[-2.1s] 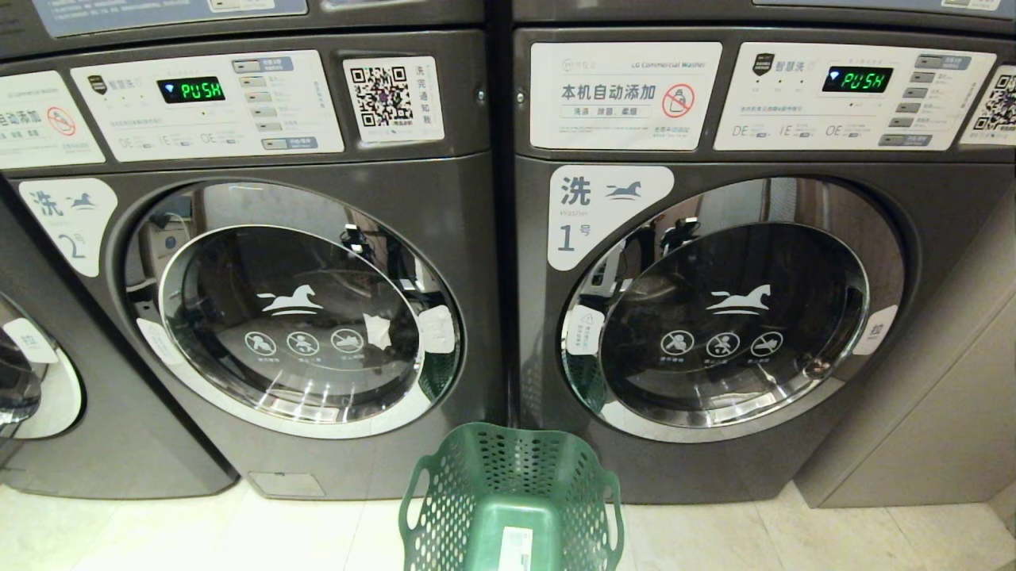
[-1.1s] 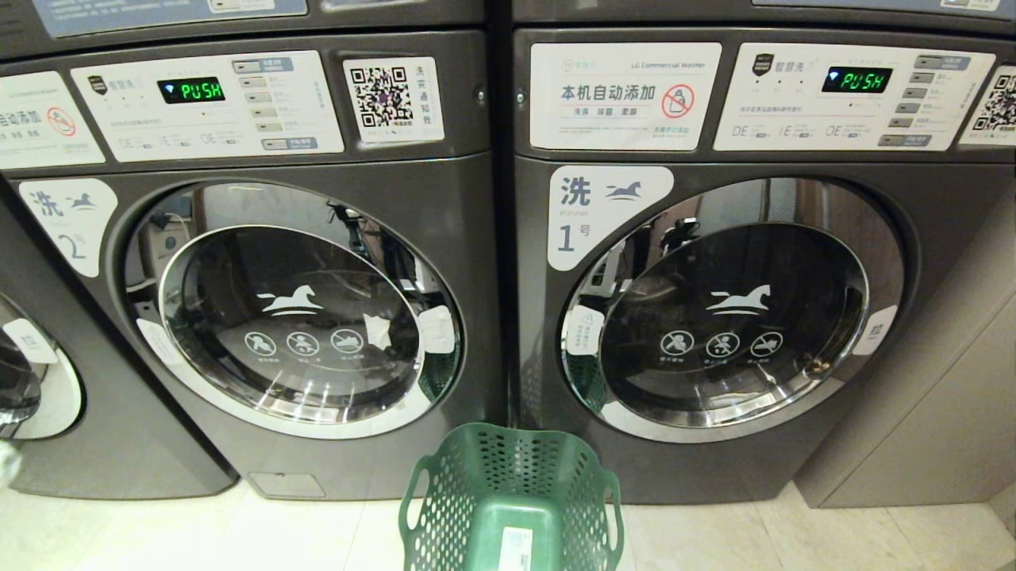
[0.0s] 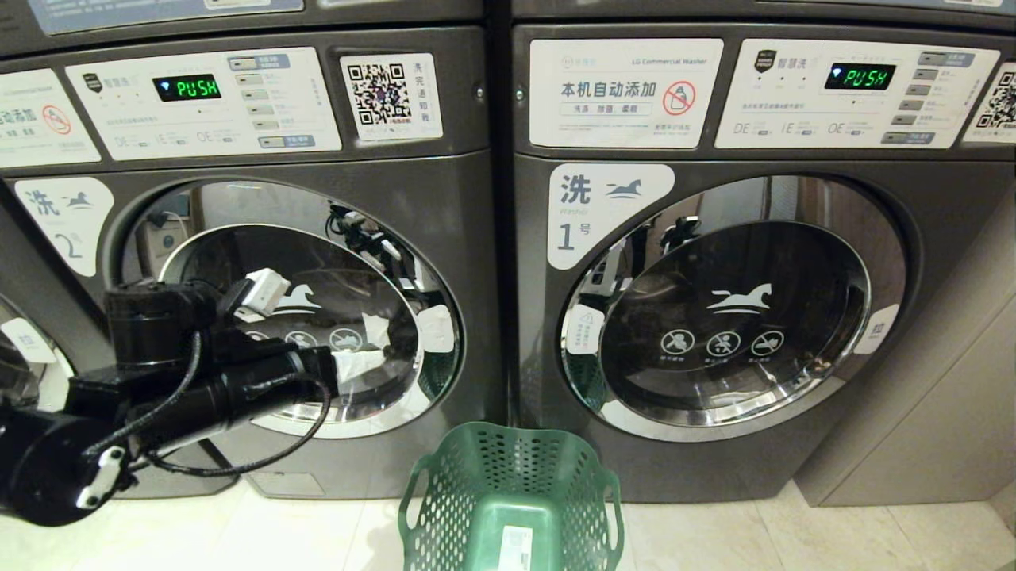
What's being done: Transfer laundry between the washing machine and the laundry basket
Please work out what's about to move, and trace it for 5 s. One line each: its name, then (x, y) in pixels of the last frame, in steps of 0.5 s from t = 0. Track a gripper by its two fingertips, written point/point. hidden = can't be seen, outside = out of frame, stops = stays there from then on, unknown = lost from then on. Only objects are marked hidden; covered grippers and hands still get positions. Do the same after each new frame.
robot's left gripper: (345, 356)/(377, 354) (364, 343)/(410, 350) (368, 345)/(416, 352) (388, 334)/(433, 343) (396, 332)/(440, 342) (409, 327)/(450, 339) (411, 330)/(452, 341) (415, 327)/(453, 339) (410, 334)/(444, 346) (413, 329)/(443, 344) (417, 327)/(446, 344)

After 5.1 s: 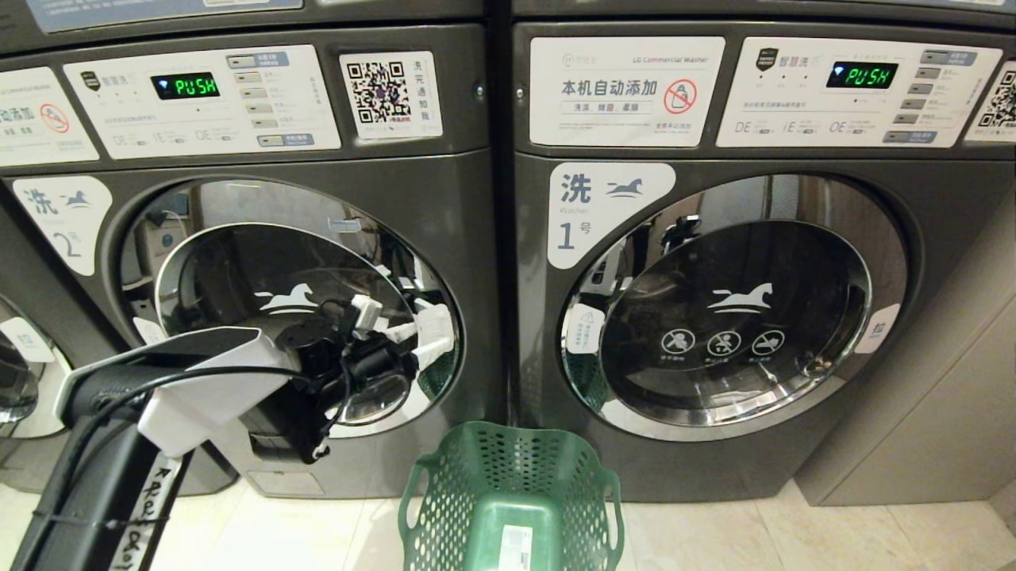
robot's left gripper: (418, 325)/(447, 342) (426, 325)/(451, 345) (431, 326)/(454, 347) (436, 328)/(456, 352) (447, 331)/(464, 360) (457, 339)/(472, 371) (459, 357)/(471, 391) (456, 360)/(469, 394) (405, 351)/(421, 379) (370, 349)/(388, 374) (299, 346)/(322, 376)

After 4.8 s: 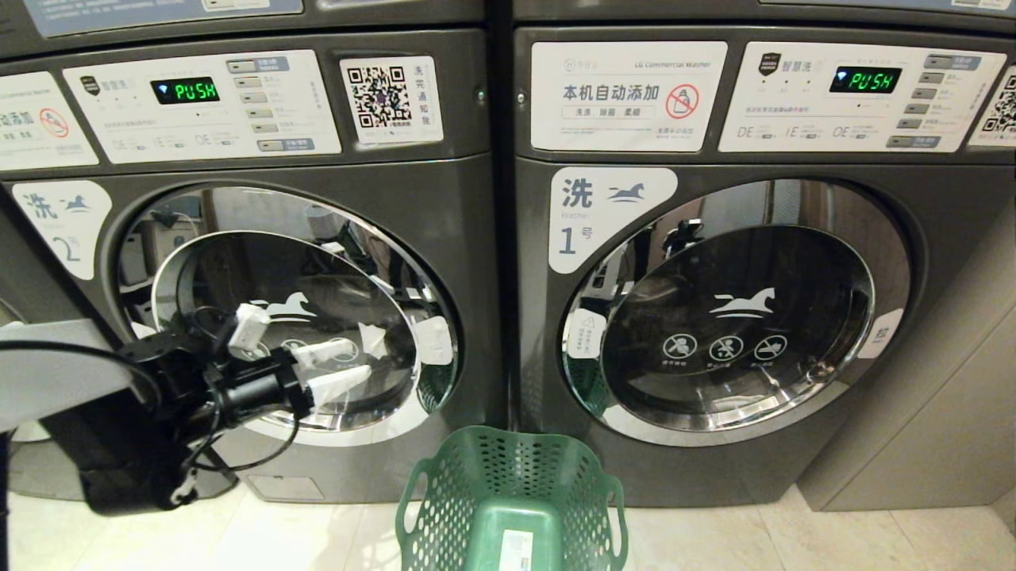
round glass washing machine door: (287, 316) (287, 316) (287, 316) (287, 316) (287, 316) (287, 316) (286, 316) (279, 322) (269, 335) (259, 349) (219, 372)
robot's left gripper: (342, 347)/(362, 373) (257, 387)/(282, 423) (324, 346)/(347, 372) (380, 346)/(403, 370) (392, 341)/(417, 364) (412, 333)/(437, 355) (420, 338)/(444, 360) (420, 350)/(443, 375) (373, 370)/(398, 392) (250, 338)/(285, 355) outside

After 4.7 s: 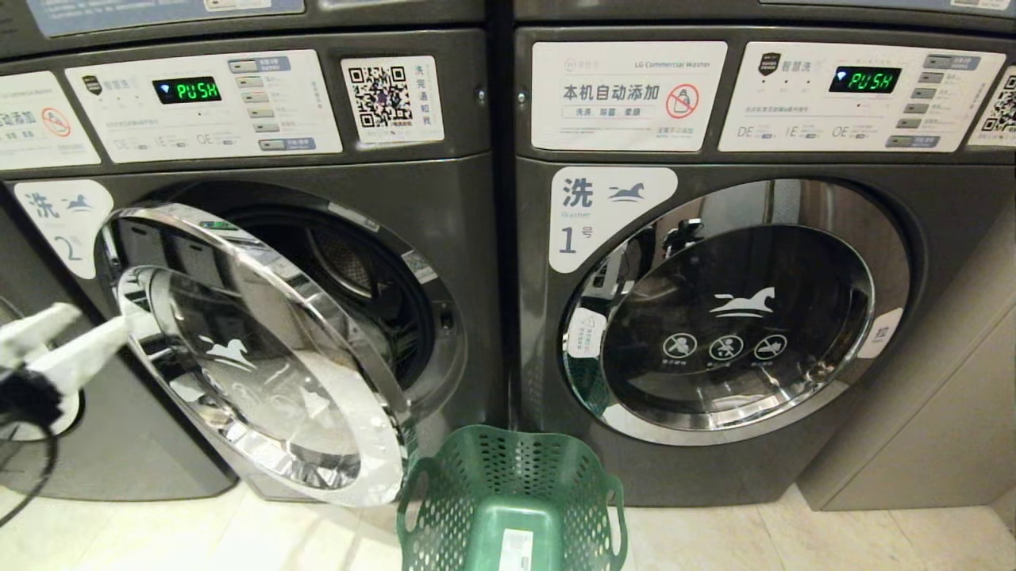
round glass washing machine door: (254, 355) (189, 386) (124, 417) (110, 423) (96, 428) (81, 433) (61, 432) (45, 429) (35, 426) (31, 420) (27, 410)
robot's left gripper: (76, 319)/(138, 330) outside outside outside (0, 373)/(5, 373) outside outside outside outside outside (82, 556)/(86, 557)

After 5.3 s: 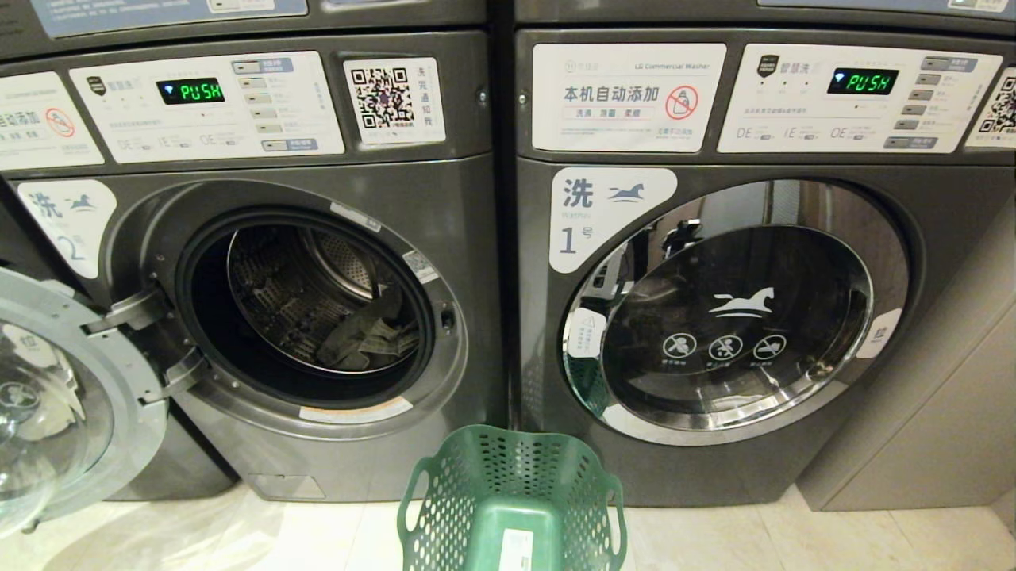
round glass washing machine door: (25, 404) (25, 409) (25, 409) (26, 406) (31, 395) (47, 367) (44, 374) (71, 376) (105, 379) (147, 382) (187, 384)

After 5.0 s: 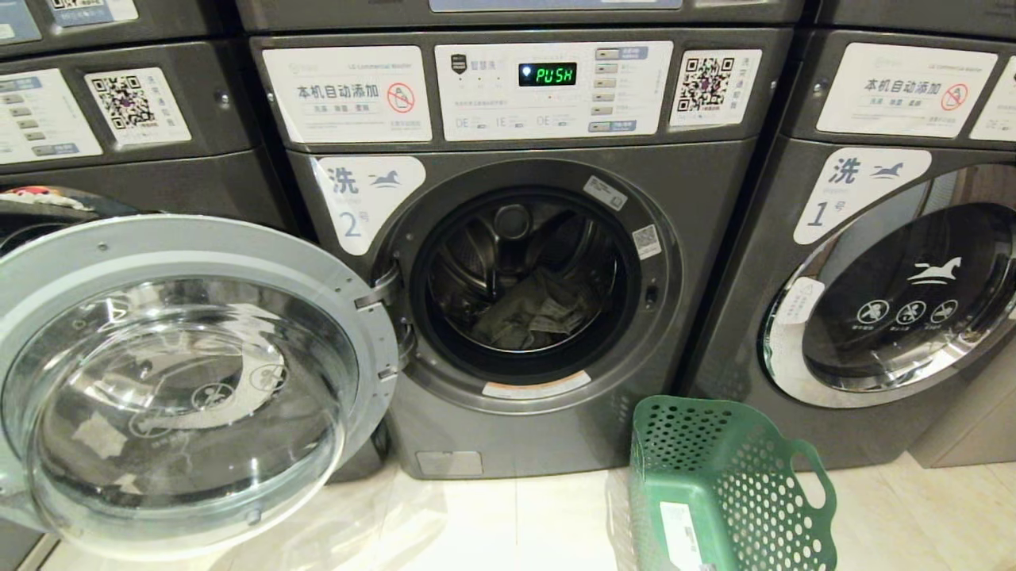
round glass washing machine door: (187, 384) (172, 407) (157, 430) (153, 435) (191, 416) (238, 392) (311, 370) (311, 370) (292, 358) (262, 341) (241, 330)

